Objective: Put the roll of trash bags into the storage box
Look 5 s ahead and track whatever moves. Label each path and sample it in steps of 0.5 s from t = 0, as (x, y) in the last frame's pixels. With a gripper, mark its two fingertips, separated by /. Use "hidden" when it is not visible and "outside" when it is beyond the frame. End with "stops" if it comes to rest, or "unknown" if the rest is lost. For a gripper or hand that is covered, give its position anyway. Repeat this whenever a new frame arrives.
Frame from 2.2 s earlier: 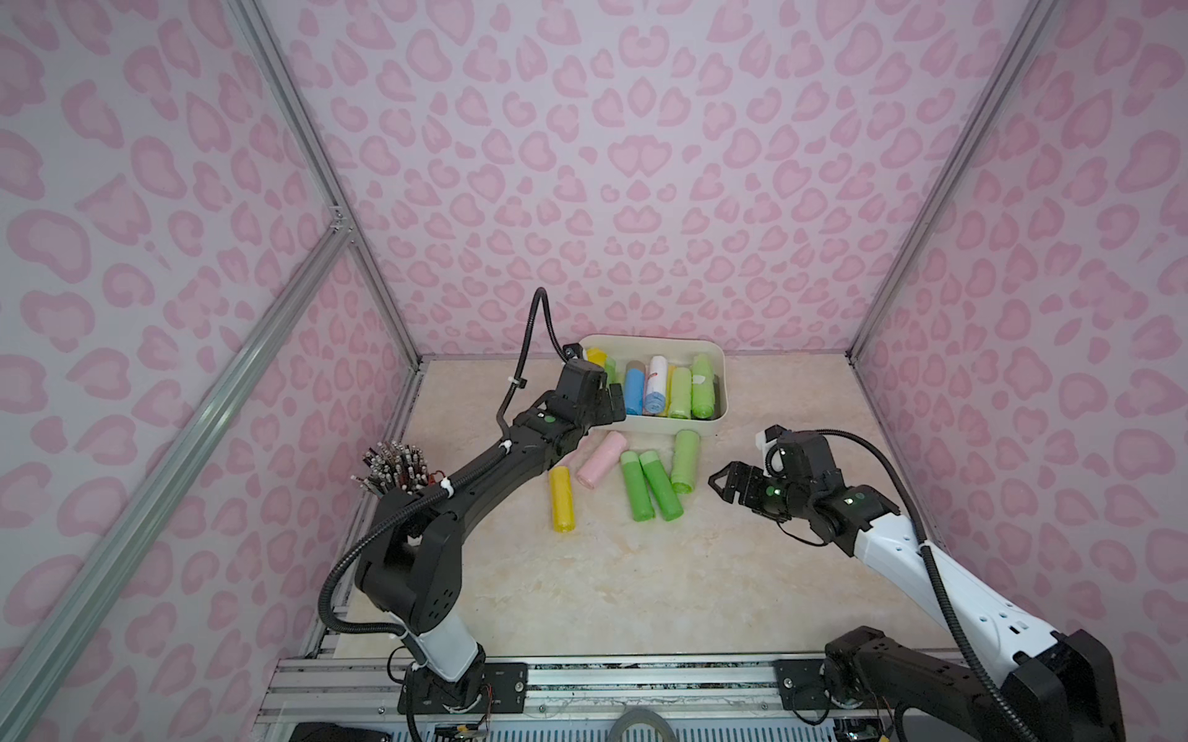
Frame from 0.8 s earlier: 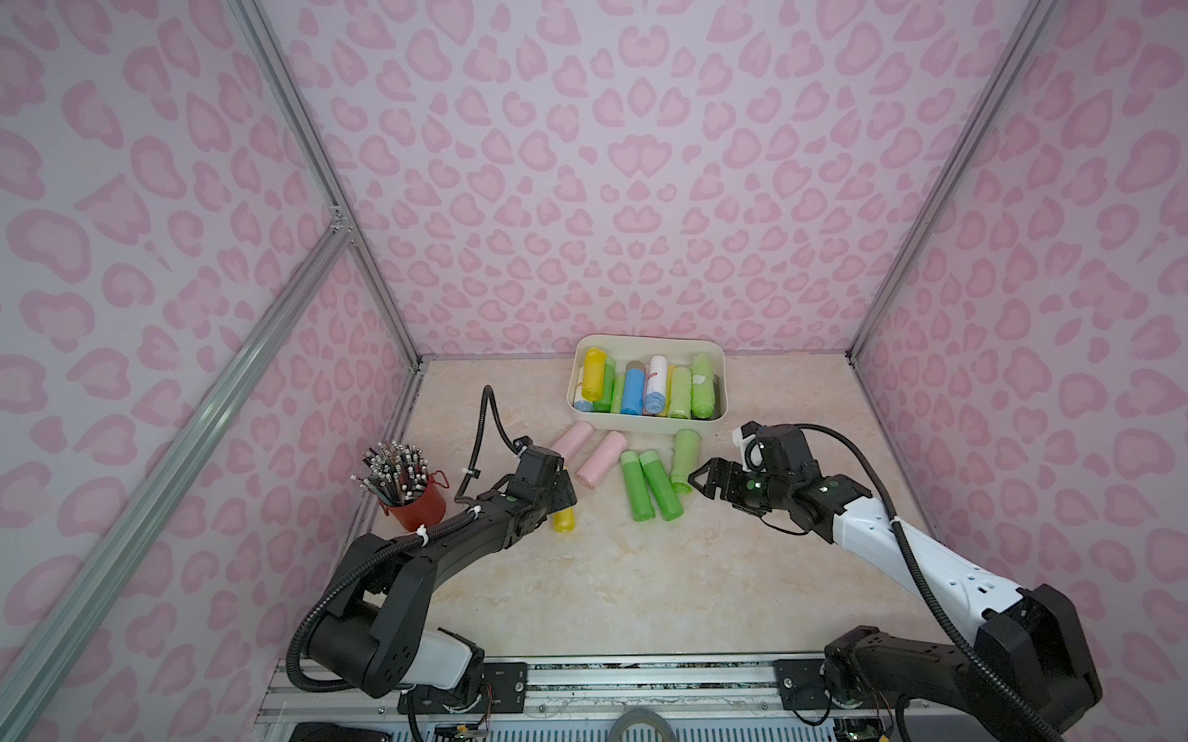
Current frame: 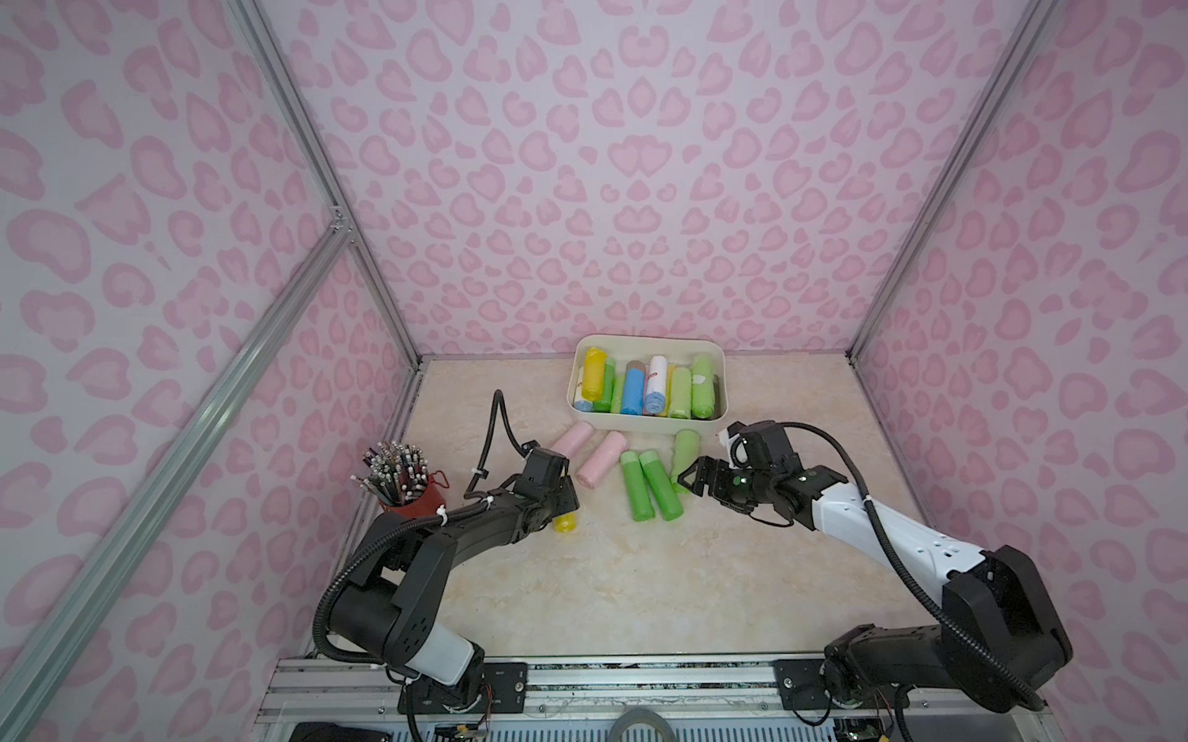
yellow trash bag roll: (562, 501) (559, 501) (568, 492) (575, 473) (582, 448) (597, 408) (612, 384) (621, 376) (621, 380) (613, 385) (611, 386)
left gripper: (551, 505)/(577, 503) (548, 506)/(574, 506) (558, 498)/(583, 498) (565, 479)/(589, 479) (573, 453)/(597, 453) (590, 414)/(612, 414) (604, 389)/(626, 391) (613, 378)/(636, 381) (612, 380)/(635, 383) (608, 375)/(635, 378) (619, 367)/(649, 371)
right gripper: (678, 479)/(698, 493) (670, 475)/(691, 490) (664, 473)/(684, 488) (661, 468)/(681, 483) (661, 464)/(681, 479) (672, 466)/(692, 484) (687, 474)/(706, 493) (697, 479)/(715, 498) (701, 480)/(719, 500) stops

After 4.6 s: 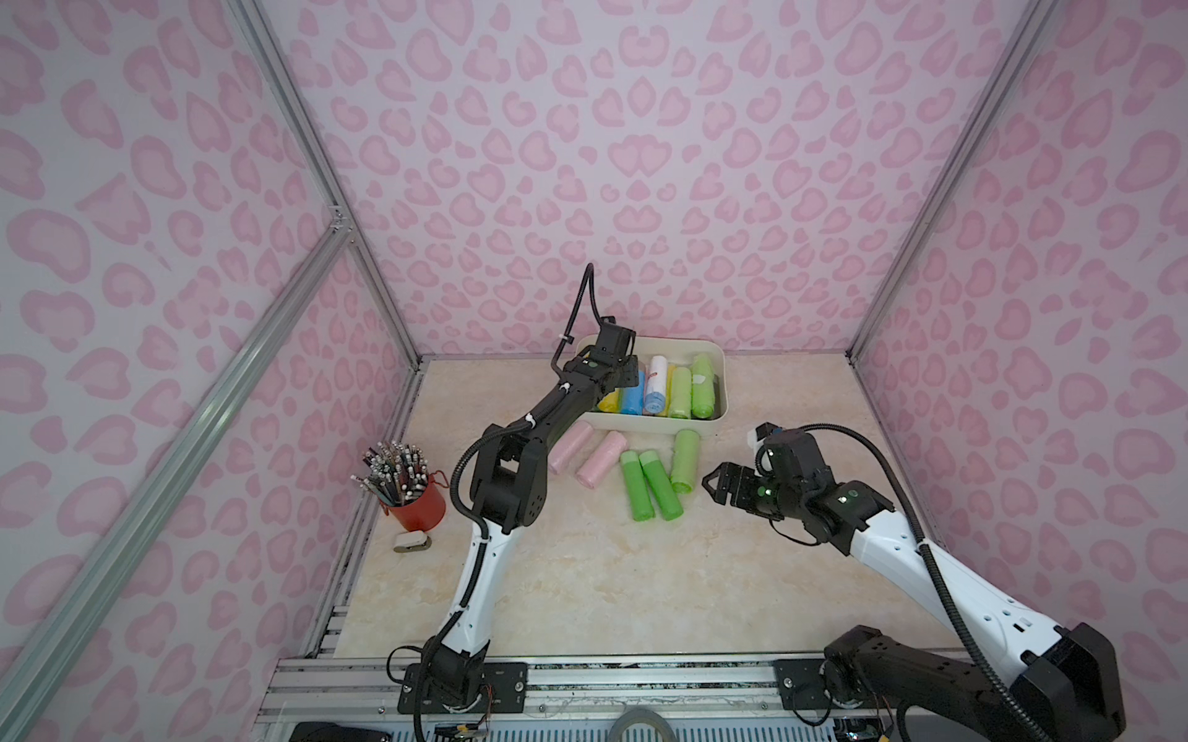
left gripper: (607, 373)/(637, 377) (622, 365)/(651, 369) (613, 386)/(637, 388) (605, 415)/(624, 424) (604, 431)/(619, 445) (610, 435)/(621, 451) (614, 438)/(622, 455) (616, 441)/(622, 458) stops
right gripper: (702, 482)/(720, 501) (709, 484)/(726, 503) (711, 484)/(726, 501) (693, 469)/(708, 484) (682, 459)/(698, 472) (674, 461)/(695, 472) (674, 467)/(698, 475) (678, 467)/(703, 474) (682, 468)/(706, 474) (686, 467)/(708, 473) (692, 451)/(714, 459)

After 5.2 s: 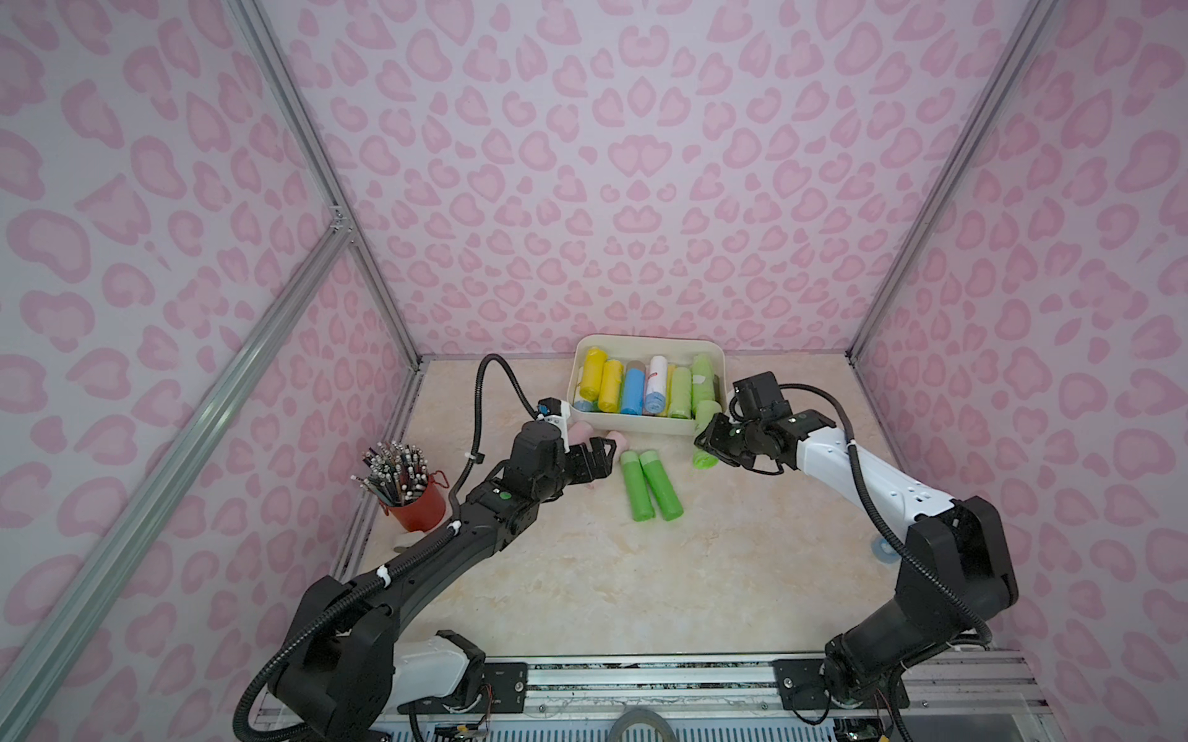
light green trash bag roll: (707, 434) (713, 391) (710, 383) (705, 385) (701, 385) stops
left gripper: (609, 443)/(611, 464) (607, 441)/(607, 464) (605, 440)/(605, 464) (604, 440)/(605, 462) (602, 440)/(604, 462) (596, 437)/(602, 459) (591, 432)/(604, 450) (613, 441)/(627, 456) (622, 461)/(641, 473) (623, 477)/(646, 481) (623, 492)/(649, 490)
right gripper: (696, 440)/(718, 449) (704, 399)/(726, 406) (700, 389)/(723, 396) (697, 388)/(720, 394) (690, 382)/(715, 389) (691, 379)/(715, 390) (715, 405)/(728, 420) (728, 464)/(737, 482) (727, 472)/(736, 493) stops

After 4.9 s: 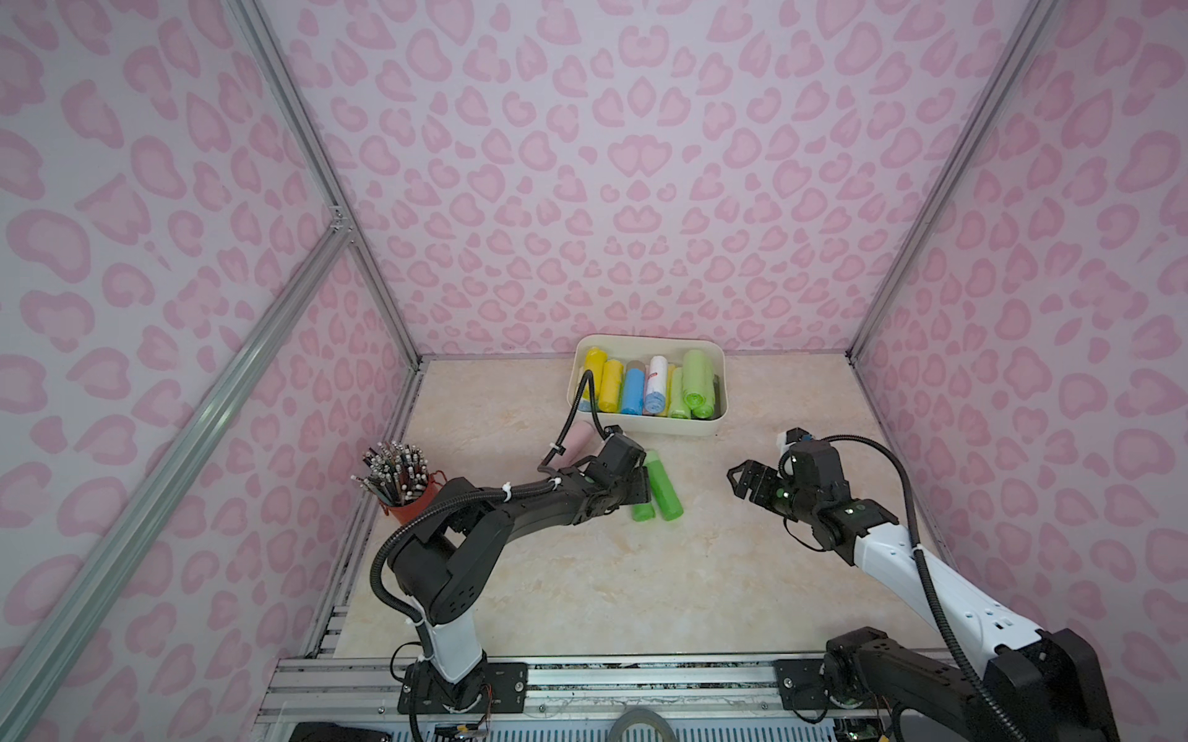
green trash bag roll: (637, 486) (633, 488) (631, 486) (629, 475) (639, 437) (656, 401) (670, 375) (673, 358) (672, 354) (665, 365) (667, 375)
left gripper: (624, 490)/(650, 488) (622, 497)/(646, 497) (620, 495)/(644, 495) (618, 486)/(640, 486) (628, 454)/(652, 454) (646, 423)/(668, 424) (658, 395)/(680, 398) (659, 373)/(681, 377) (659, 363)/(683, 367) (651, 367)/(674, 371) (653, 374)/(677, 378)

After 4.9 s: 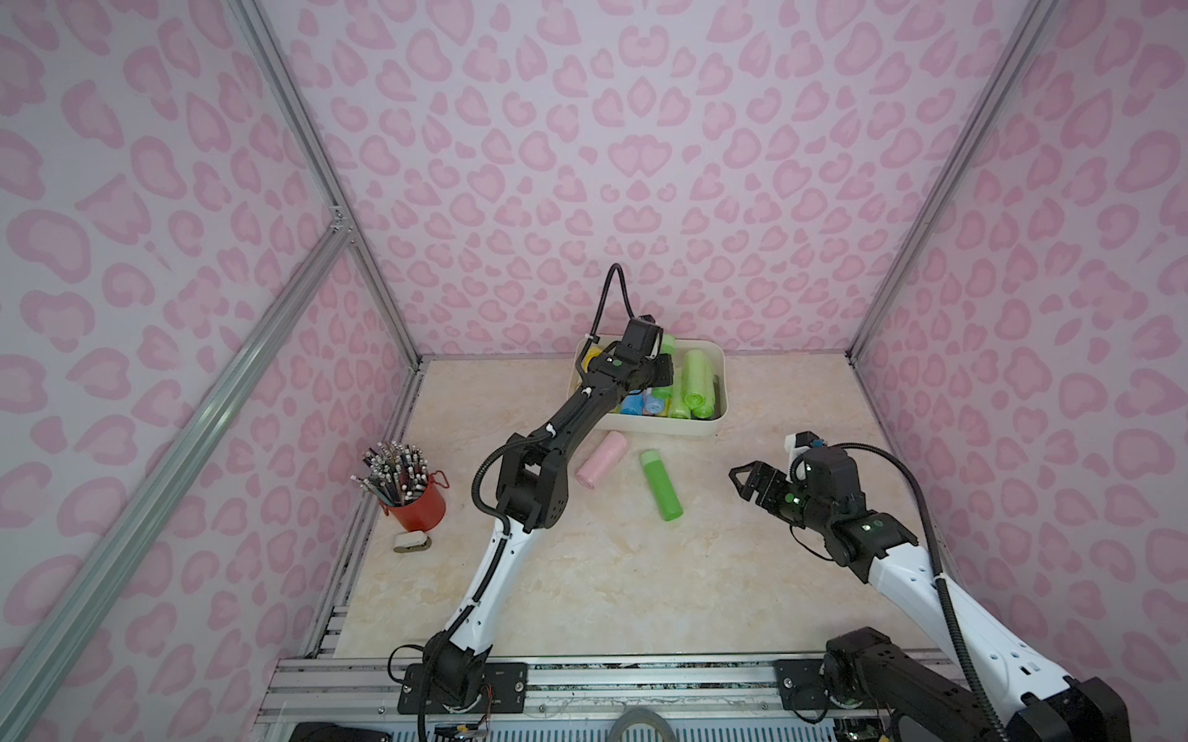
left gripper: (651, 373)/(674, 377) (657, 378)/(690, 382) (655, 373)/(685, 376) (652, 362)/(679, 364) (621, 385)/(643, 390) (592, 420)/(610, 431) (578, 446)/(596, 459) stops
right gripper: (730, 473)/(742, 495) (728, 475)/(741, 497) (728, 476)/(742, 498) (729, 477)/(744, 499) (718, 477)/(733, 499) (686, 472)/(699, 492) (661, 469)/(674, 485) (651, 474)/(669, 486) (647, 480)/(671, 487) stops

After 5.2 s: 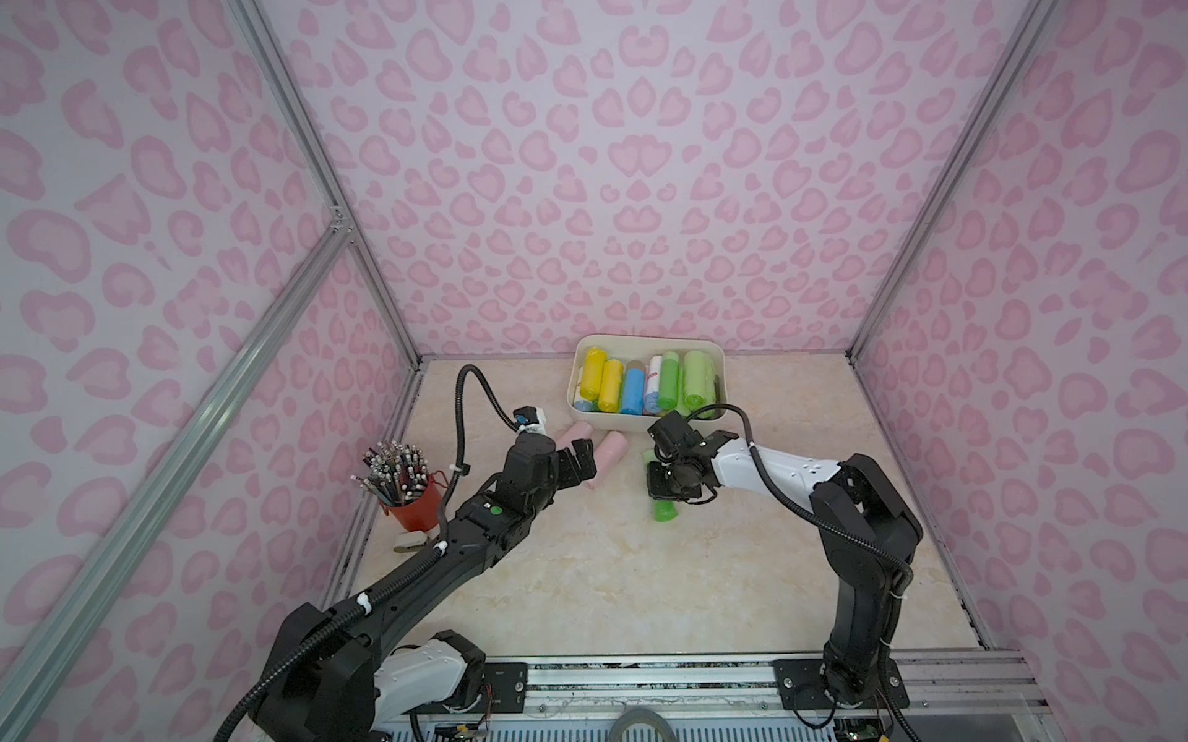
green trash bag roll: (659, 486) (659, 452) (659, 412) (657, 382) (651, 380) stops
left gripper: (579, 449)/(596, 464) (579, 449)/(595, 464) (578, 450)/(593, 464) (577, 449)/(593, 464) (577, 446)/(594, 459) (572, 440)/(590, 454) (566, 443)/(586, 456) (596, 458)/(618, 466) (594, 457)/(617, 461) (595, 459)/(620, 463) (600, 464)/(624, 469)
right gripper: (648, 484)/(672, 486) (649, 454)/(673, 458) (650, 416)/(673, 421) (646, 383)/(669, 389) (638, 376)/(662, 383) (638, 361)/(658, 371) (652, 362)/(670, 378) (692, 419)/(705, 441) (706, 442)/(719, 465) (709, 447)/(722, 469) (710, 452)/(723, 474)

